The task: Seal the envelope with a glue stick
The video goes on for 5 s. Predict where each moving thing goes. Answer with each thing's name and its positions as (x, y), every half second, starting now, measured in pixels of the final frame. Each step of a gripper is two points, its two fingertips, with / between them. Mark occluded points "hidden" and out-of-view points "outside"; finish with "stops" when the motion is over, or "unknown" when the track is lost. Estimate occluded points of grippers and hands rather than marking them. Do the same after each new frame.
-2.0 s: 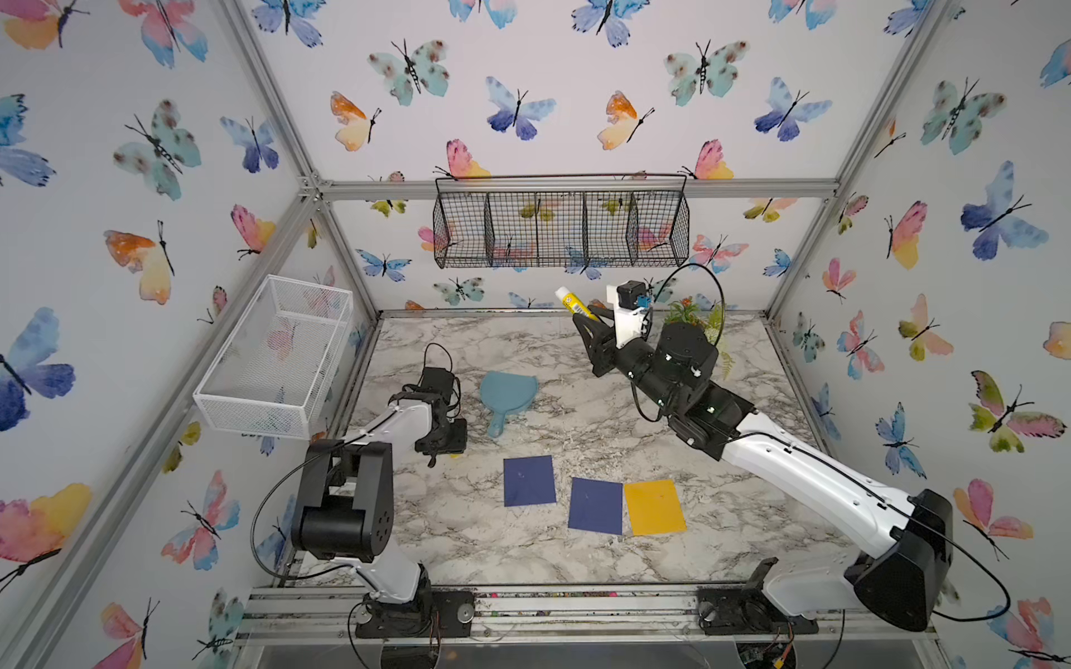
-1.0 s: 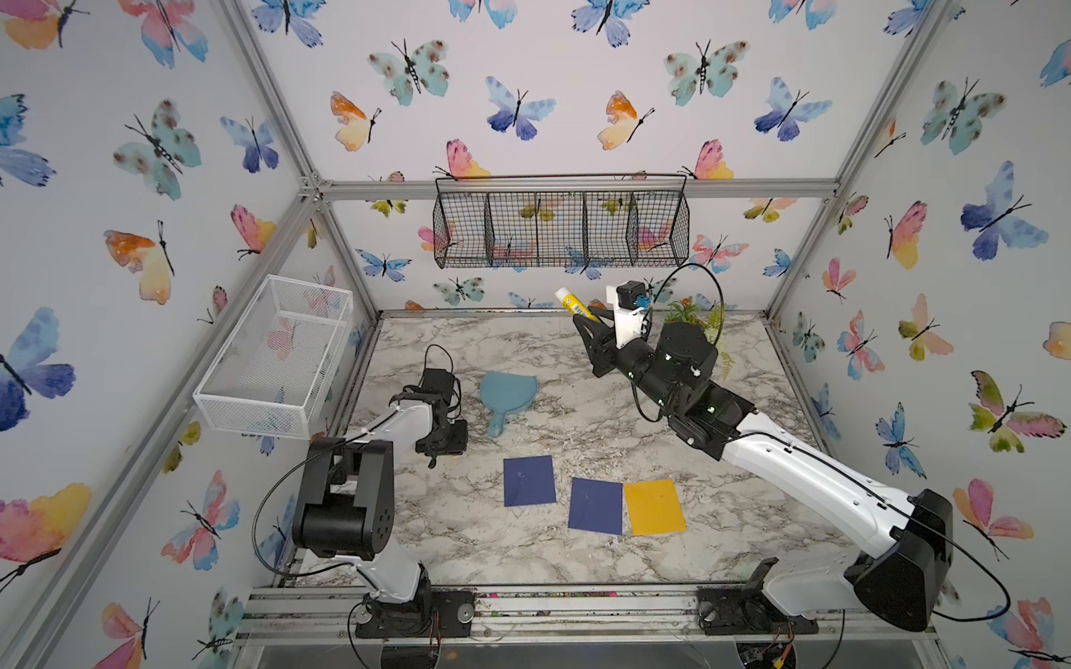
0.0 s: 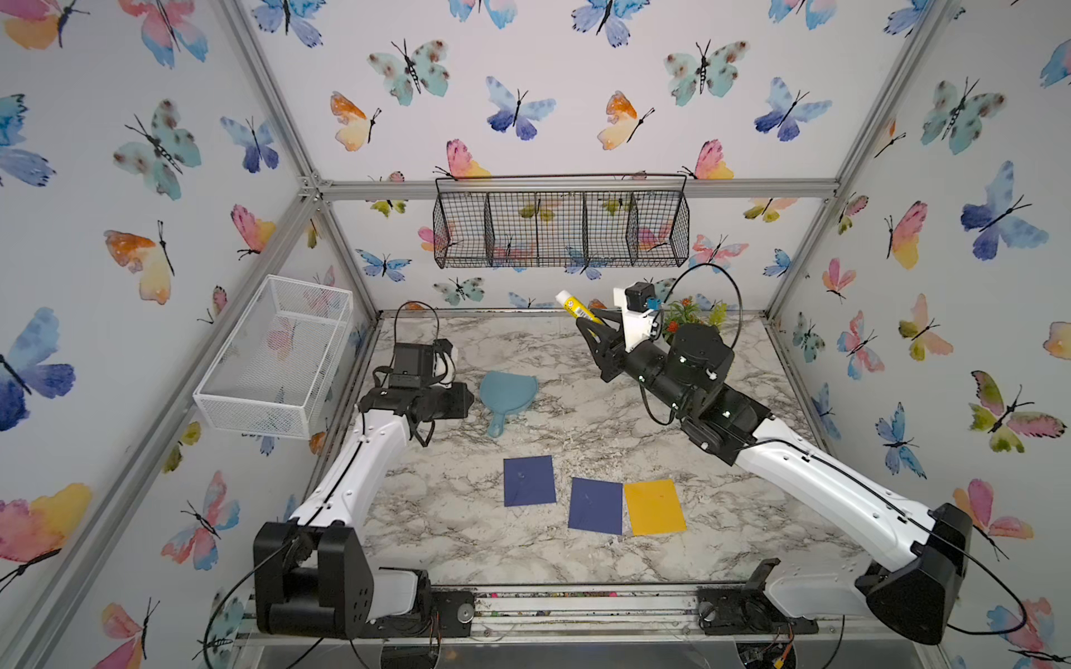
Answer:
yellow glue stick: (581, 311) (607, 316) (603, 367) (600, 383) (599, 386) (599, 392) (599, 394) (600, 399) (597, 397) (597, 393) (599, 388)
yellow glue cap: hidden (497, 334) (513, 354) (530, 381) (535, 384) (537, 389) (537, 395) (541, 395) (543, 395) (542, 393) (542, 386)
robot's left gripper: (461, 400)/(472, 399) (488, 333)/(496, 338) (505, 344)/(508, 358) (521, 369)/(522, 388) (528, 370)/(528, 389) (530, 375)/(530, 395) (531, 381)/(530, 403) (534, 379)/(533, 400) (539, 385)/(537, 407) (538, 380)/(537, 402) (539, 374)/(539, 395)
robot's right gripper: (577, 321)/(587, 314) (604, 329)/(613, 316) (604, 384)/(608, 364) (609, 396)/(610, 374) (603, 398)/(603, 376) (609, 406)/(608, 382) (606, 406)/(604, 383) (609, 413)/(606, 390) (605, 411)/(602, 388) (602, 405)/(599, 381) (600, 401)/(598, 378)

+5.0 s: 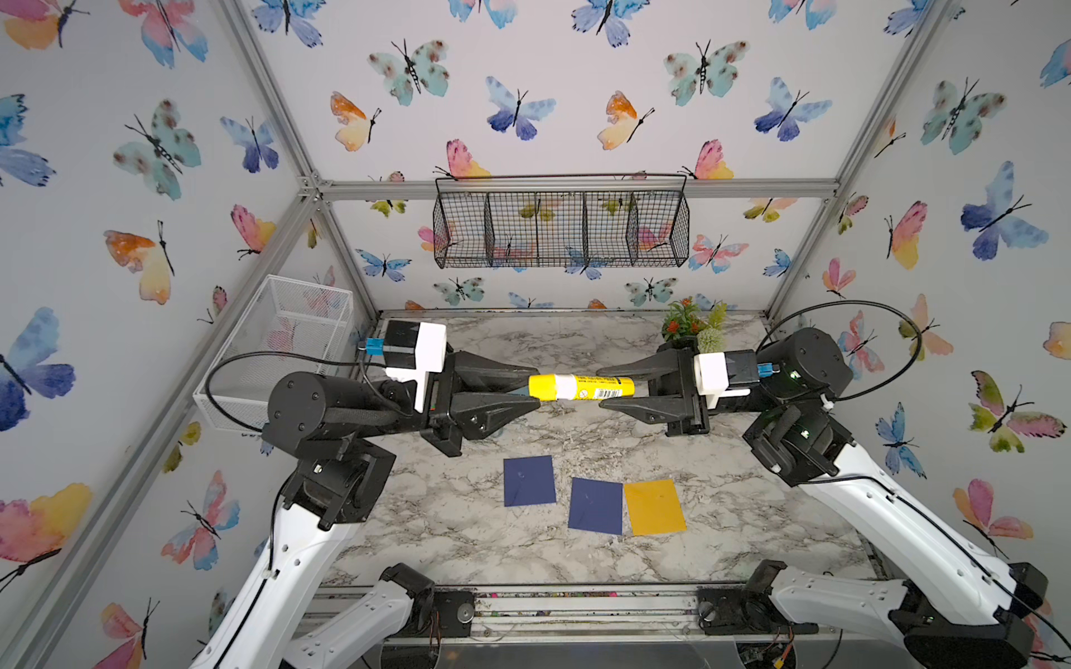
yellow glue stick: (599, 388) (604, 386) (602, 391) (601, 395) (601, 395) (600, 407) (600, 438) (597, 452) stops
yellow glue cap: (542, 386) (546, 385) (551, 390) (557, 395) (562, 391) (573, 399) (587, 429) (586, 443) stops
robot's left gripper: (539, 374)/(539, 395) (541, 371)/(541, 391) (548, 379)/(550, 395) (555, 387)/(556, 402) (544, 378)/(552, 403) (492, 367)/(518, 394) (501, 379)/(527, 397) (502, 380)/(528, 395) (488, 375)/(517, 388) (444, 391)/(490, 391) (400, 424)/(445, 412)
robot's right gripper: (600, 401)/(598, 378) (602, 400)/(600, 377) (596, 403)/(594, 383) (595, 407)/(593, 388) (593, 405)/(593, 386) (596, 406)/(602, 395) (598, 447)/(606, 440) (596, 457)/(604, 451) (597, 465)/(611, 454) (609, 424)/(644, 408) (678, 392)/(720, 391)

